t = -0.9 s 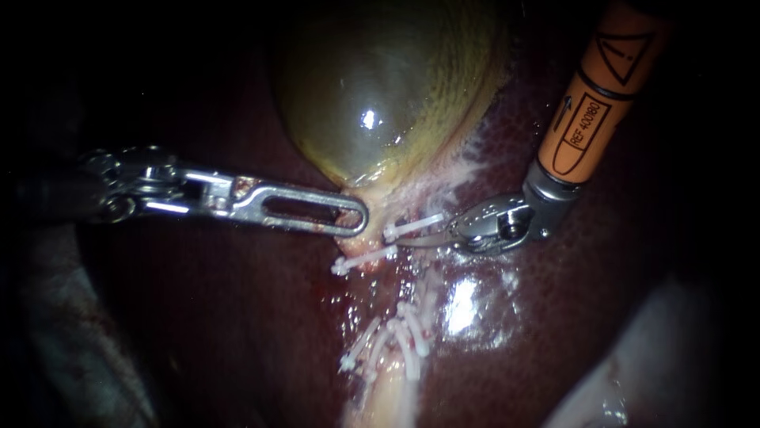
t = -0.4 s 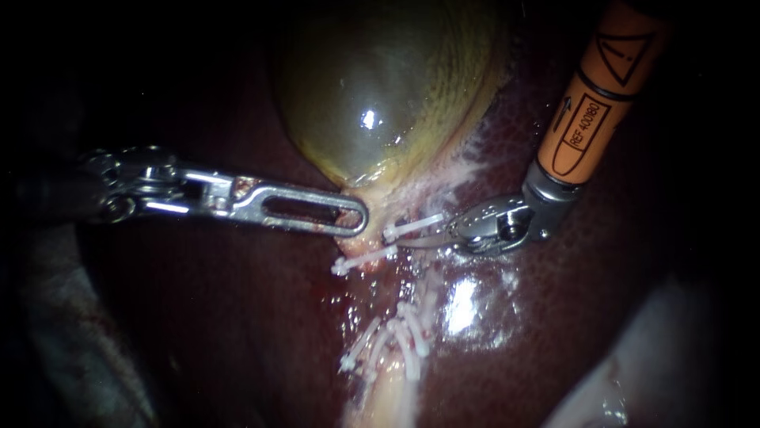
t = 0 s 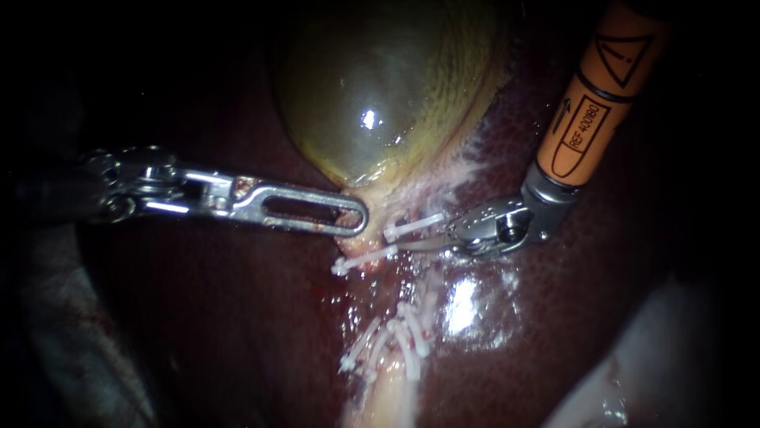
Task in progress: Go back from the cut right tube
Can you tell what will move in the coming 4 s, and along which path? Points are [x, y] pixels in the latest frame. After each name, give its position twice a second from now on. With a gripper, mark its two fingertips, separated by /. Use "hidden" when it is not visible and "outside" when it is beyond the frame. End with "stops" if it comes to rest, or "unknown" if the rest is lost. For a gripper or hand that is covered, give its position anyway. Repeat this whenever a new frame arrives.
left gripper: [367, 216]/[362, 221] [367, 216]/[362, 221] [367, 216]/[362, 221] [367, 216]/[362, 221] [367, 216]/[362, 221] [368, 217]/[363, 222] [374, 222]/[370, 227] [385, 230]/[380, 235] [393, 237]/[388, 241]
right gripper: [395, 244]/[397, 247] [395, 248]/[388, 262] [403, 243]/[387, 271] [416, 240]/[408, 279] [438, 237]/[436, 280] [477, 228]/[481, 274] [492, 224]/[499, 270] [486, 224]/[494, 270] [482, 224]/[490, 270]

